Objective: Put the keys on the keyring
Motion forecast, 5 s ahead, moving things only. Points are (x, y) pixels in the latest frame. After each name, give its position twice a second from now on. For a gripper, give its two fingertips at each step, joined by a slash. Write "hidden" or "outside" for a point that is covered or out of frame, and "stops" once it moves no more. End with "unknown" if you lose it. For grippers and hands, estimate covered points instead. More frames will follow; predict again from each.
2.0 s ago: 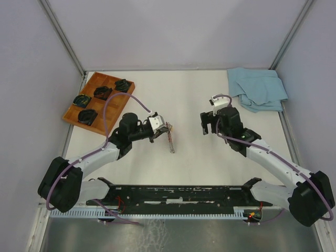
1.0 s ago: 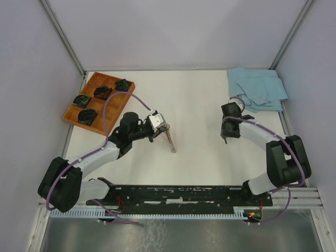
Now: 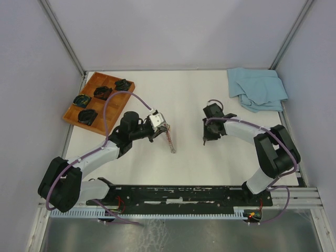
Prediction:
key with yellow tag: (206, 139) (202, 140) (201, 139) (200, 141) (199, 142) (198, 142) (198, 142) (199, 142) (197, 138) (193, 134) (194, 144)
robot's right gripper: (204, 139)/(208, 139) (197, 133)/(204, 131) (201, 134)/(207, 133) (198, 138)/(202, 137) (196, 136)/(201, 136) (197, 142)/(200, 141) (198, 141)/(200, 140) (199, 141)/(199, 141) (199, 137)/(199, 137) (195, 132)/(195, 132) (198, 144)/(198, 144)

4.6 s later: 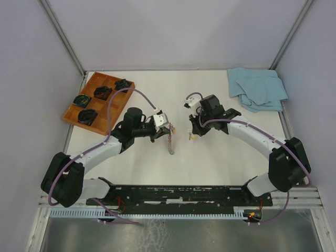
key with yellow tag: (192, 135) (194, 147) (195, 154) (195, 154) (194, 154) (194, 154) stops
robot's right gripper: (194, 132)/(194, 132) (196, 145)/(196, 145) (193, 152)/(195, 151) (192, 150)/(195, 149) (192, 151)/(195, 150) (192, 150)/(193, 149) (191, 150)/(192, 149) (190, 151)/(191, 150) stops

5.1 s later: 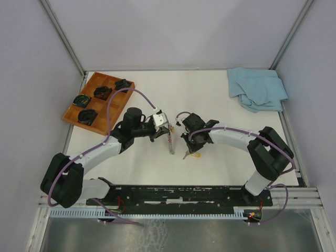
keyring with chain and red tag: (171, 139) (171, 139) (171, 140) (171, 142) (171, 144) (170, 145) stops
key with yellow tag: (192, 155) (191, 144) (187, 139) (181, 139) (175, 139) stops
robot's left gripper: (169, 131)/(169, 131) (169, 132)/(169, 132) (169, 134)/(169, 134) (168, 137)/(168, 137) stops
robot's right gripper: (190, 151)/(190, 151) (190, 140)/(190, 140) (188, 138)/(188, 138) (181, 136)/(181, 136) (176, 138)/(176, 138) stops

